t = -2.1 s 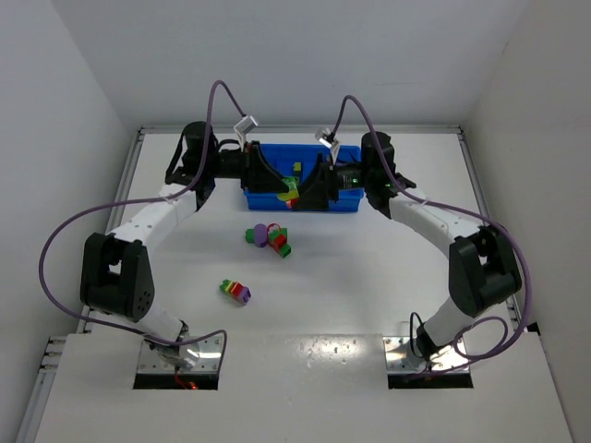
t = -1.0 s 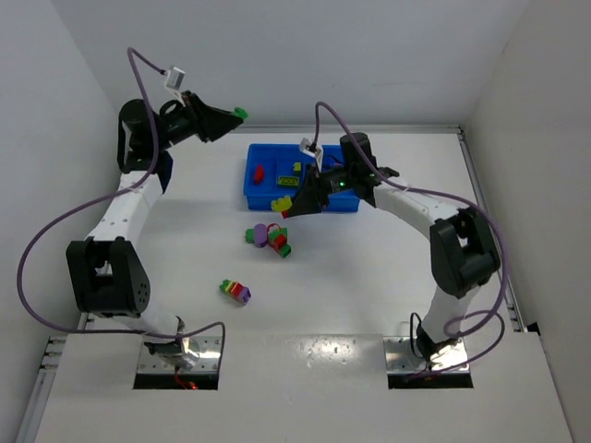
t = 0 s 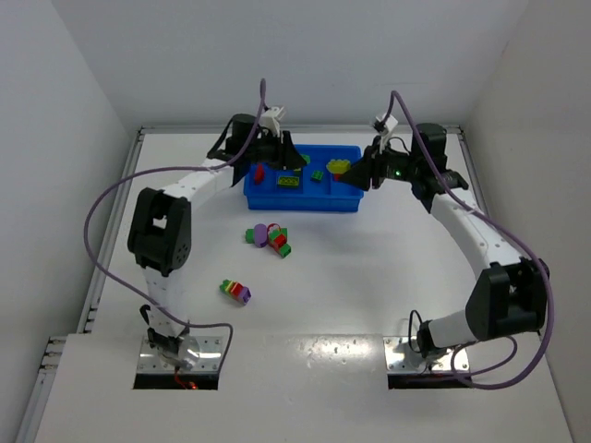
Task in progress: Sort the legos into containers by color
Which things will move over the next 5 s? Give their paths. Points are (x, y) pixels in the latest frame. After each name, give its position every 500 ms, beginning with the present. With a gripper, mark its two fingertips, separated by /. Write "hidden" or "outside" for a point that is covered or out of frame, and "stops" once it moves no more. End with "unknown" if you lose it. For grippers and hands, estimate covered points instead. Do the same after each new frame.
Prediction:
green square brick: (304, 161) (316, 172) (319, 189) (319, 190) hidden hidden (319, 190) stops
lime rounded brick: (339, 167) (348, 173) (348, 181) (337, 195) (327, 195) (325, 191) (319, 166) (304, 151) (286, 178) stops
small red brick: (339, 176) (349, 183) (350, 190) (341, 204) (330, 203) (326, 200) (328, 211) (331, 219) (334, 207) (315, 173) (268, 165)
robot's left gripper: (299, 161)/(306, 162) (313, 172)/(320, 174) (313, 170)/(326, 173) (321, 170)/(320, 177) (325, 183)/(323, 193) (326, 189)/(325, 195) (321, 173)/(322, 178) (298, 141)/(305, 146) (280, 170)/(292, 175) (247, 121)/(274, 124) (193, 150)/(220, 151)
robot's right gripper: (340, 176)/(345, 171) (350, 183)/(355, 179) (350, 190)/(355, 185) (341, 204)/(343, 198) (329, 203)/(330, 196) (326, 200)/(327, 193) (326, 208)/(327, 201) (331, 223)/(332, 216) (337, 217)/(339, 211) (314, 165)/(319, 161) (266, 166)/(270, 163)

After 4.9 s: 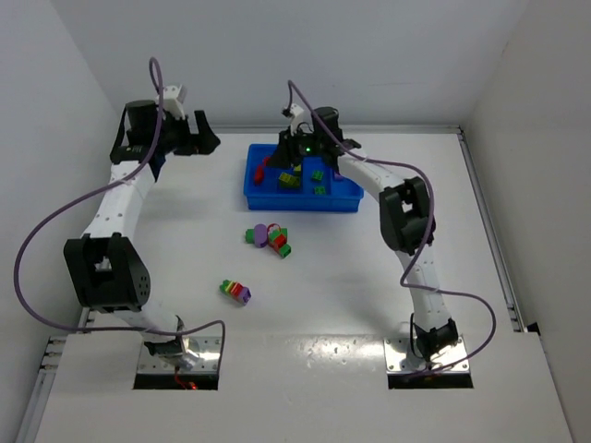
small red brick: (268, 162) (269, 179) (269, 182) (269, 182) (269, 182) hidden hidden hidden hidden hidden hidden
green square brick: (250, 235) (250, 235) (250, 235) (250, 235) hidden hidden hidden (278, 209) (280, 198) (283, 199) (284, 203)
purple oval brick: (260, 235) (260, 235) (260, 235) (260, 235) (260, 235) (269, 226) (279, 217) (289, 207) (291, 195) (294, 196) (297, 199)
red flower-print brick: (273, 233) (273, 233) (273, 233) (273, 233) (273, 233) (283, 223) (293, 213) (304, 203) (306, 192) (310, 192) (312, 195)
green square brick: (283, 233) (283, 233) (283, 233) (283, 233) (283, 233) (293, 223) (304, 212) (315, 201) (318, 188) (320, 188) (323, 192)
red rectangular brick: (279, 242) (279, 242) (279, 242) (279, 242) (279, 242) (284, 254) (290, 268) (295, 281) stops
green square brick: (284, 250) (284, 250) (284, 250) (284, 250) (284, 250) (287, 263) (290, 277) (293, 291) stops
robot's left gripper: (192, 139)/(220, 140) (212, 174)/(232, 184) (235, 221)/(241, 241) (243, 219)/(247, 242) (254, 224)/(255, 244) (256, 229)/(256, 238) (262, 211)/(263, 221) (279, 203)/(280, 215) (282, 192)/(284, 204) stops
robot's right gripper: (269, 163)/(273, 159) (262, 175)/(275, 165) (290, 156)/(305, 144) (319, 160)/(336, 147) (329, 159)/(346, 147) (331, 162)/(348, 151) (326, 177)/(336, 175) (321, 185)/(323, 186) (322, 194)/(324, 197) (316, 193)/(317, 195) (316, 195)/(317, 197)

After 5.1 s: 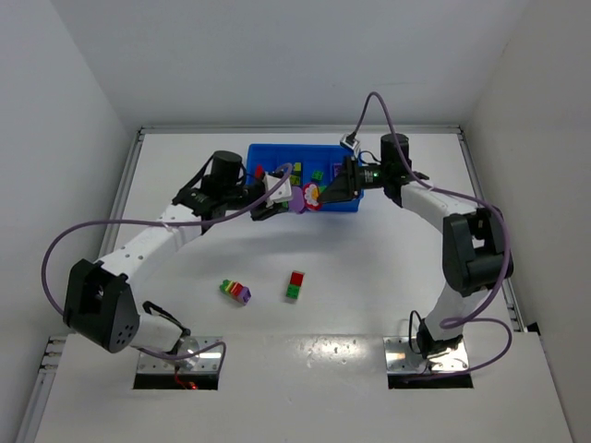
green square brick: (284, 204) (285, 205) hidden hidden (312, 188) (308, 187) hidden hidden hidden (308, 187) (308, 187)
purple oval brick: (297, 199) (307, 198) (321, 196) (334, 193) (333, 192) (318, 187) (309, 187) (307, 189) (319, 245) (327, 286) (327, 286)
red flower-print brick: (312, 197) (323, 197) (337, 195) (350, 193) (349, 192) (333, 184) (324, 186) (321, 190) (319, 239) (318, 275) (318, 275)
green square brick: (323, 193) (335, 194) (349, 193) (362, 192) (361, 191) (346, 182) (339, 183) (337, 189) (338, 176) (333, 168) (318, 173)
robot's left gripper: (285, 197)/(287, 209) (284, 203)/(286, 214) (296, 169)/(302, 177) (312, 167)/(320, 173) (306, 172)/(313, 180) (309, 186)/(305, 194) (306, 186)/(303, 193) (306, 186)/(303, 193) (284, 202)/(289, 217) (258, 177)/(275, 191) (253, 181)/(271, 194)
robot's right gripper: (318, 198)/(319, 200) (330, 199)/(330, 200) (339, 197)/(341, 196) (357, 198)/(359, 197) (355, 198)/(358, 197) (340, 188)/(340, 187) (333, 192)/(332, 190) (331, 198)/(331, 196) (337, 208)/(338, 204) (328, 166)/(333, 163) (313, 178)/(319, 175)

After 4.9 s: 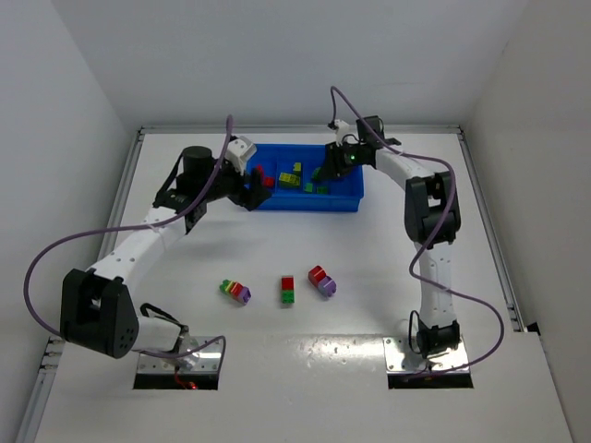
purple oval brick: (327, 286) (327, 286) (327, 286) (327, 286) (327, 287) (329, 288) (321, 233) (325, 224) (332, 220) (340, 206) (346, 180)
red flower-print brick: (318, 275) (318, 275) (318, 275) (318, 275) (318, 276) (318, 279) (306, 233) (309, 227) (316, 222) (308, 217) (292, 206)
robot's left gripper: (253, 179)/(271, 193) (268, 193)/(278, 211) (306, 244)/(294, 265) (322, 253)/(305, 273) (327, 269)/(308, 286) (324, 278)/(316, 286) (310, 224)/(308, 234) (313, 220)/(311, 229) (319, 213)/(317, 222) (312, 220)/(312, 230) (276, 168)/(284, 175)
robot's right gripper: (317, 178)/(322, 176) (314, 182)/(331, 172) (383, 188)/(409, 168) (408, 213)/(437, 196) (408, 218)/(437, 200) (404, 220)/(432, 202) (369, 240)/(378, 218) (342, 222)/(340, 202) (333, 230)/(330, 213) (337, 214)/(337, 207) (338, 166)/(344, 161)

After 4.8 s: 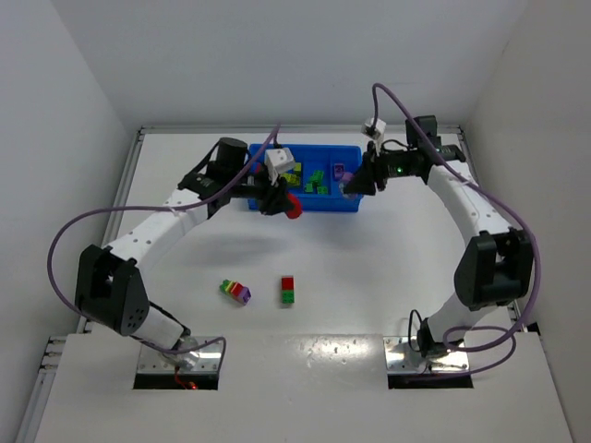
purple oval brick: (348, 185) (343, 174) (342, 169) (348, 190) (348, 190) (348, 190) (348, 190) (348, 190) (348, 190) hidden hidden
red flower-print brick: (292, 206) hidden hidden hidden hidden (266, 186) (266, 186) (266, 186) hidden (266, 186) hidden
red rectangular brick: (287, 286) (287, 286) (287, 286) (287, 286) (287, 286) (287, 286) hidden hidden (310, 234) (318, 231) (323, 222)
green square brick: (288, 296) (288, 296) (288, 296) (288, 296) (288, 296) (288, 296) (288, 297) (292, 297) (314, 246) (325, 226) (330, 217)
robot's left gripper: (291, 198)/(295, 207) (266, 160)/(275, 165) (256, 157)/(265, 161) (255, 163)/(275, 171) (289, 220)/(285, 243) (294, 270)/(276, 282) (299, 282)/(279, 290) (290, 286)/(280, 290) (312, 235)/(308, 245) (316, 227)/(314, 236) (320, 217)/(319, 226)
robot's right gripper: (344, 190)/(347, 184) (339, 164)/(347, 162) (340, 164)/(348, 162) (335, 167)/(351, 160) (352, 224)/(362, 204) (381, 220)/(401, 198) (393, 222)/(417, 202) (394, 222)/(417, 202) (360, 225)/(375, 205) (338, 213)/(340, 195) (334, 227)/(332, 207)

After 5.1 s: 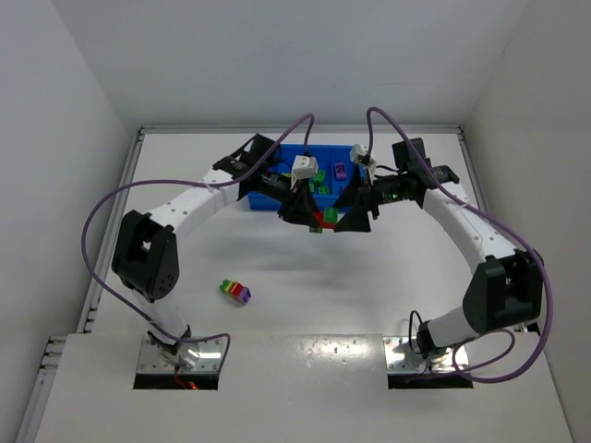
red rectangular brick: (323, 221) (324, 217) (316, 239) (301, 200) (292, 169) (295, 155) (304, 153) (305, 152) (297, 144) (268, 131) (263, 152)
green square brick: (331, 215) (330, 210) (326, 175) (319, 164) (313, 164) hidden hidden hidden hidden hidden (313, 164)
green square brick: (316, 228) (316, 225) (307, 246) (296, 210) (291, 181) (293, 168) (300, 167) (301, 167) (300, 172) (307, 166) hidden
robot's left gripper: (321, 216)/(319, 225) (321, 214)/(320, 222) (312, 235)/(311, 243) (296, 203)/(298, 210) (285, 170)/(289, 174) (287, 161)/(289, 161) (299, 157)/(300, 158) (300, 157)/(300, 157) (295, 151)/(295, 152) (259, 130)/(263, 131) (242, 153)/(250, 155)
robot's right gripper: (334, 228)/(332, 208) (329, 215)/(329, 209) (324, 180)/(326, 174) (317, 168)/(322, 166) (312, 165)/(326, 159) (312, 175)/(313, 163) (303, 183)/(299, 173) (298, 165)/(298, 160) (298, 170)/(297, 166) (307, 160)/(310, 157) (318, 172)/(325, 168)

